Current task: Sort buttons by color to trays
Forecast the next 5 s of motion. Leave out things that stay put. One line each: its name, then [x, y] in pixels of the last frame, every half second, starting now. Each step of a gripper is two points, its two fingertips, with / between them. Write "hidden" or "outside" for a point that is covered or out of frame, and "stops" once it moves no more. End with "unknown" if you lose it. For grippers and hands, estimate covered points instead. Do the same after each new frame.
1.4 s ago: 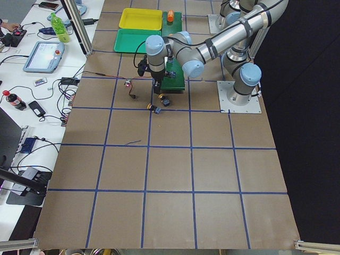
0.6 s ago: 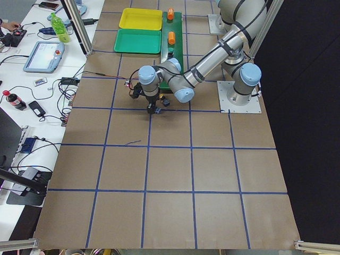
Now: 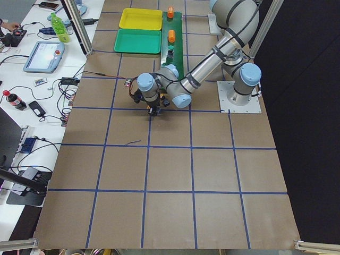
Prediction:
yellow push button: [154, 109] [159, 98] [164, 88] [169, 77] [170, 75] [172, 73] [173, 72] hidden hidden hidden hidden
yellow push button: [164, 100] [164, 100] [164, 100] [164, 100] [164, 100] [164, 100] [164, 100] [164, 100] [164, 100] [164, 99] [163, 93]
green push button: [171, 50] hidden hidden hidden hidden hidden hidden hidden hidden [171, 37] hidden
orange cylinder: [171, 12] [171, 11] [172, 10] [173, 9] [174, 8] stops
orange cylinder: [172, 36] [172, 34] [172, 33] [172, 31] [172, 30] [172, 28] [172, 27] [172, 25] [172, 24] [172, 23] [172, 21]
robot's left gripper: [156, 115]/[159, 105] [154, 112]/[156, 106] [160, 97]/[161, 91] [170, 80]/[171, 75] [174, 82]/[174, 74] [164, 84]/[165, 72] [160, 100]/[166, 88] [161, 107]/[169, 96] [163, 107]/[172, 98] [163, 106]/[172, 97] [162, 104]/[167, 100]
robot's right gripper: outside outside outside outside outside outside outside outside [177, 9]/[177, 2] [174, 23]/[174, 16] [173, 23]/[173, 16]

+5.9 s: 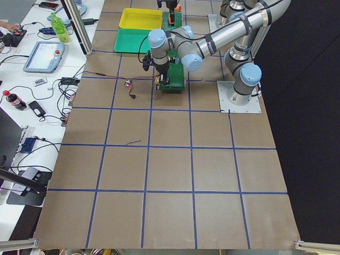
yellow push button: [173, 60] [173, 58] [173, 57] [173, 55] [173, 53] [173, 51] [173, 49] [173, 48] [173, 46] [173, 45] [173, 43]
yellow push button: [162, 81] [168, 80] [173, 80] [172, 78] [172, 76] [172, 74] [172, 72] [172, 70] [172, 68] [173, 66] [172, 64]
green push button: hidden hidden hidden hidden hidden [171, 39] [171, 38] [171, 36] [171, 35] [171, 33] [171, 32]
orange cylinder: [172, 19] [172, 17] [172, 16] [172, 14] [172, 13] [172, 12] hidden hidden hidden hidden hidden
robot's left gripper: [165, 85]/[166, 79] [174, 81]/[174, 76] [170, 81]/[169, 70] [162, 63]/[161, 51] [165, 49]/[166, 38] [169, 52]/[170, 41] stops
robot's right gripper: [173, 27]/[172, 20] [173, 28]/[173, 21] [173, 30]/[172, 23] [171, 29]/[171, 25] [157, 22]/[157, 18] [145, 17]/[145, 13] [145, 17]/[145, 11] [155, 22]/[155, 16] [168, 32]/[168, 26] stops

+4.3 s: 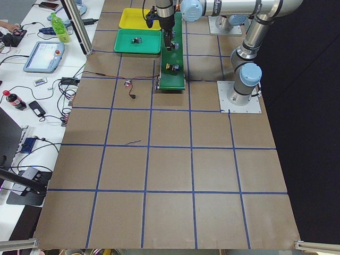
yellow push button: [173, 46] [173, 44] [173, 42] [173, 41] [173, 39] [173, 38] [173, 36] [173, 35] [173, 33] [173, 32] hidden
yellow push button: [173, 67] [172, 65] [172, 63] [172, 61] [172, 59] [172, 58] [172, 56] [172, 54] [172, 52] [172, 51] [172, 49]
green push button: [171, 34] [171, 33] [171, 31] hidden hidden hidden [151, 37] stops
robot's right gripper: [169, 33]/[169, 27] [168, 33]/[168, 27] [171, 35]/[171, 30] [167, 31]/[167, 28] [152, 20]/[152, 17] [148, 17]/[148, 13] [155, 18]/[155, 14] [168, 22]/[169, 18] [171, 25]/[172, 20] [173, 29]/[174, 24] [174, 32]/[175, 27]

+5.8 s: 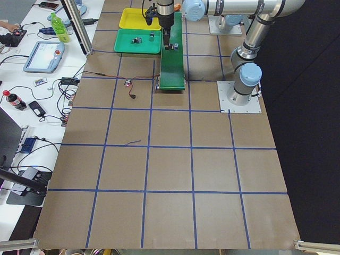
yellow push button: [172, 47] [172, 45] [172, 43] [172, 42] [172, 40] [172, 39] [172, 37] [172, 35] [172, 34] [172, 32] [172, 31]
robot's right gripper: [164, 22]/[165, 19] [149, 9]/[150, 7] [146, 7]/[146, 5] [149, 7]/[149, 4] [158, 10]/[158, 6] [171, 19]/[171, 15] [173, 23]/[173, 18] [172, 23]/[172, 17] [174, 29]/[173, 22] [173, 32]/[173, 25] [173, 33]/[173, 26]

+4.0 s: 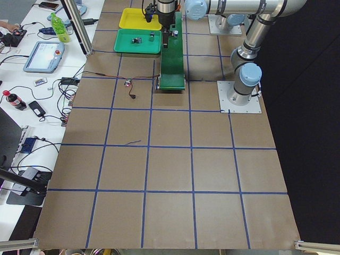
yellow push button: [172, 33] [172, 32] [172, 31] [172, 29] hidden hidden hidden [146, 22] stops
robot's right gripper: [174, 29]/[173, 22] [173, 32]/[173, 25] [173, 33]/[173, 26] [172, 33]/[172, 29] [161, 23]/[161, 20] [148, 10]/[148, 7] [146, 8]/[146, 5] [146, 7]/[146, 2] [150, 0]/outside outside outside

